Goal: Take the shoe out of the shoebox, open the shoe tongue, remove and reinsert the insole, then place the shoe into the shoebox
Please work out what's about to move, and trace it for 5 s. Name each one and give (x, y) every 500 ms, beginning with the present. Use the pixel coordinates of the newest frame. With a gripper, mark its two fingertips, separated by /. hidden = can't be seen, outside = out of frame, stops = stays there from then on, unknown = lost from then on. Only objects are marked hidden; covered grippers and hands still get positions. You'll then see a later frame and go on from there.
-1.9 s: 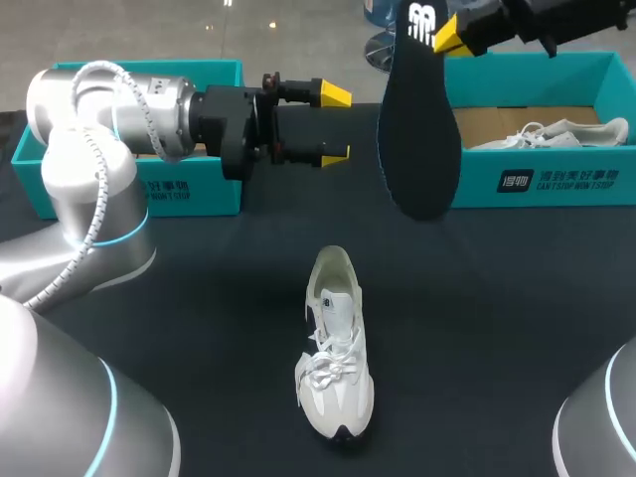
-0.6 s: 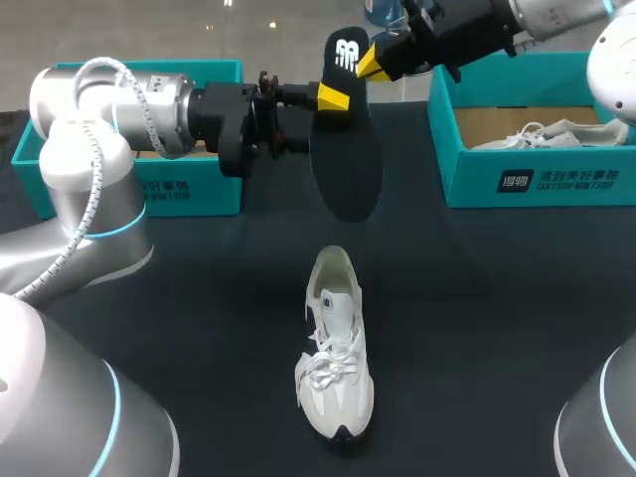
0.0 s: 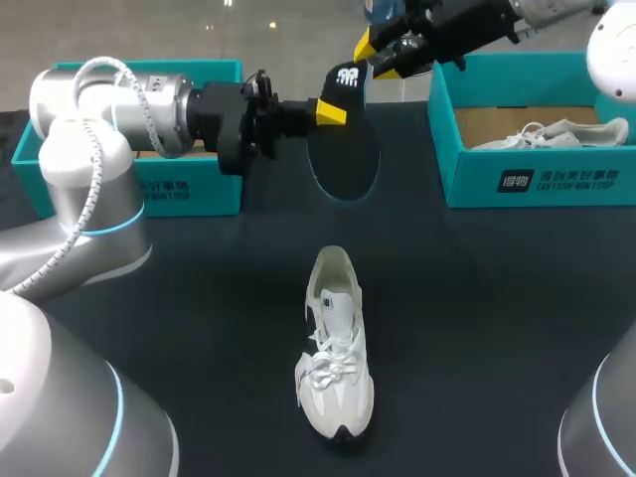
black and blue insole: (344, 137) (349, 151) (356, 168) (358, 174) (359, 178) (341, 171) (338, 162) (335, 148) (336, 135) (343, 128) (335, 125)
robot's left gripper: (344, 120)/(344, 123) (348, 137)/(348, 140) (356, 152)/(355, 155) (358, 159)/(357, 162) (359, 164)/(358, 168) (343, 167)/(343, 171) (342, 172)/(341, 176) (335, 146)/(334, 150) (339, 141)/(338, 144) (345, 138)/(344, 139) (336, 124)/(335, 124)
robot's right gripper: (355, 56)/(369, 70) (349, 8)/(402, 40) (346, 27)/(413, 38) (351, 43)/(424, 46) stops

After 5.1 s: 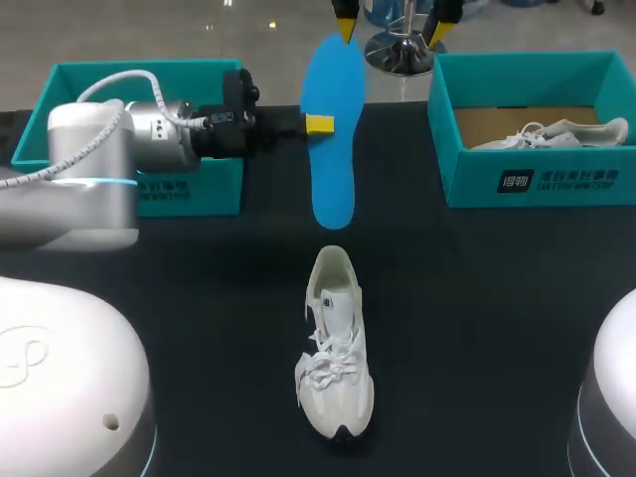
black and blue insole: (333, 125) (330, 127) (328, 128) (328, 128) (324, 121) (307, 88) (306, 74) (304, 76) (302, 77) (299, 93) (293, 118)
robot's left gripper: (332, 126)/(332, 125) (328, 125)/(329, 123) (328, 125)/(329, 123) (328, 125)/(329, 123) (332, 120)/(332, 119) (304, 93)/(304, 93) (308, 92)/(307, 94) (302, 84)/(302, 86) (301, 88)/(300, 91) (297, 100)/(296, 104) (288, 123)/(288, 128)

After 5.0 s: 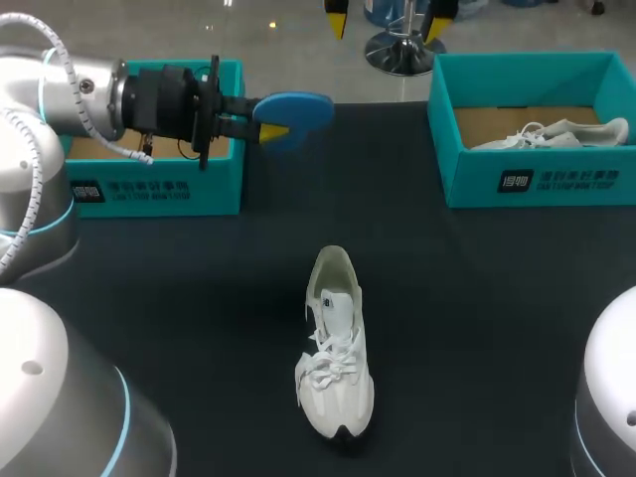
black and blue insole: (293, 118) (292, 103) (283, 126) (274, 149) (267, 146) (266, 138) stops
robot's left gripper: (288, 123)/(288, 128) (287, 105)/(286, 110) (273, 131)/(273, 135) (272, 138)/(271, 142) (266, 135)/(266, 137) (264, 131)/(264, 133) (264, 125)/(264, 127) stops
robot's right gripper: (342, 38)/(419, 41) (342, 38)/(419, 41) (343, 38)/(419, 41) (343, 38)/(419, 41) (343, 38)/(419, 41) (343, 38)/(420, 41) (339, 26)/(416, 34) (349, 61)/(416, 82) (346, 60)/(388, 94) (330, 76)/(365, 107) (311, 107)/(351, 128)

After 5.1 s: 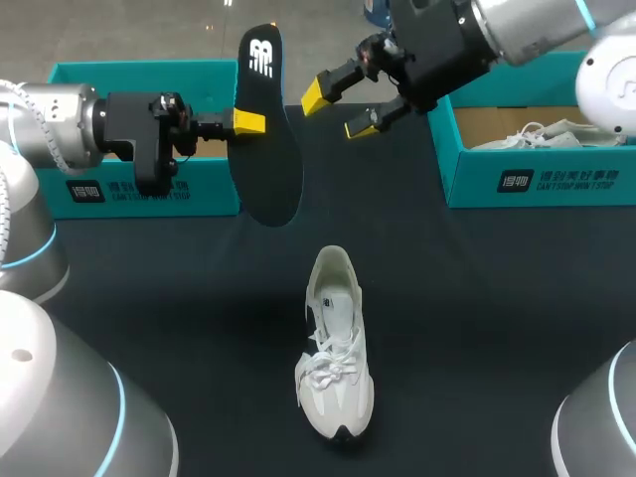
black and blue insole: (265, 133) (265, 133) (265, 133) (263, 132) (276, 134) (305, 139) (315, 141) stops
robot's left gripper: (263, 125)/(263, 127) (263, 125)/(263, 127) (263, 125)/(263, 127) (262, 125)/(263, 127) (264, 127)/(265, 134) (225, 147)/(220, 193) (207, 148)/(195, 196) (219, 159)/(196, 208) (179, 214)/(144, 266) (180, 223)/(139, 276) (163, 231)/(133, 278)
robot's right gripper: (305, 110)/(344, 130) (271, 115)/(309, 136) (251, 117)/(286, 137) (265, 124)/(272, 128) (280, 125)/(281, 126) (320, 133)/(321, 133) stops

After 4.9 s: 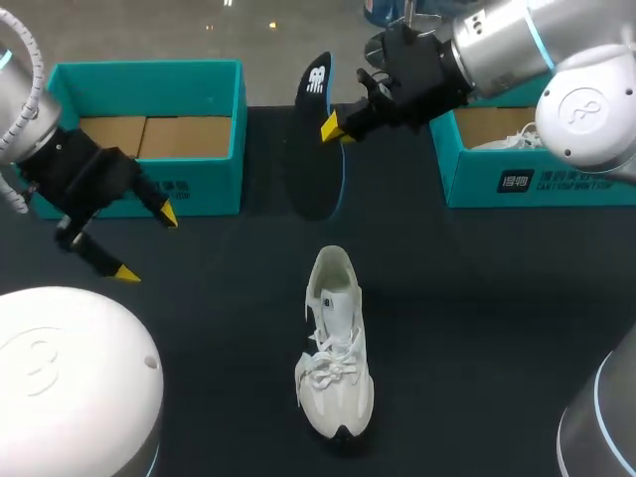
black and blue insole: (315, 142) (320, 159) (325, 177) (330, 199) (336, 199) (345, 207) (345, 225) (338, 243) (336, 256) stops
robot's right gripper: (323, 136)/(324, 137) (323, 136)/(324, 136) (333, 166)/(334, 167) (337, 199)/(337, 200) (346, 199)/(346, 199) (350, 208)/(351, 209) (356, 229)/(356, 229) (344, 250)/(345, 251) (343, 271)/(343, 271) (336, 242)/(353, 249) (340, 240)/(348, 243)

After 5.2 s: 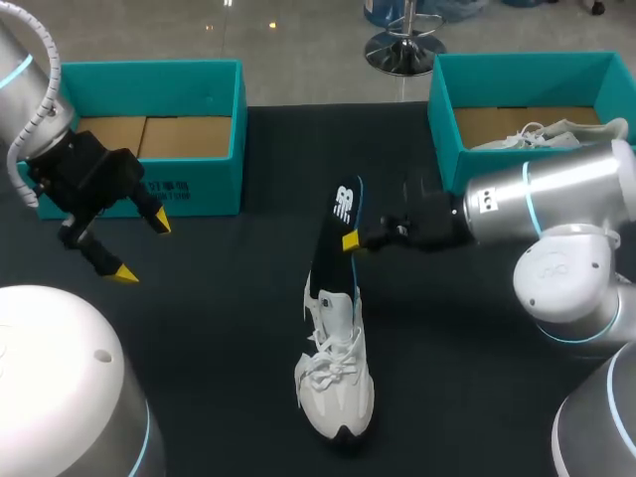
black and blue insole: (335, 261) (332, 275) (329, 289) (328, 300) (329, 309) (329, 318) (329, 323) (330, 324) (330, 333) (332, 344) (332, 342)
robot's right gripper: (343, 246)/(344, 246) (337, 262)/(337, 262) (329, 288)/(329, 288) (333, 264)/(344, 269) (336, 262)/(337, 262) (332, 288)/(332, 288) (330, 289)/(338, 292) (334, 270)/(340, 272) (332, 283)/(332, 283) (332, 304)/(332, 304) (327, 282)/(342, 289)

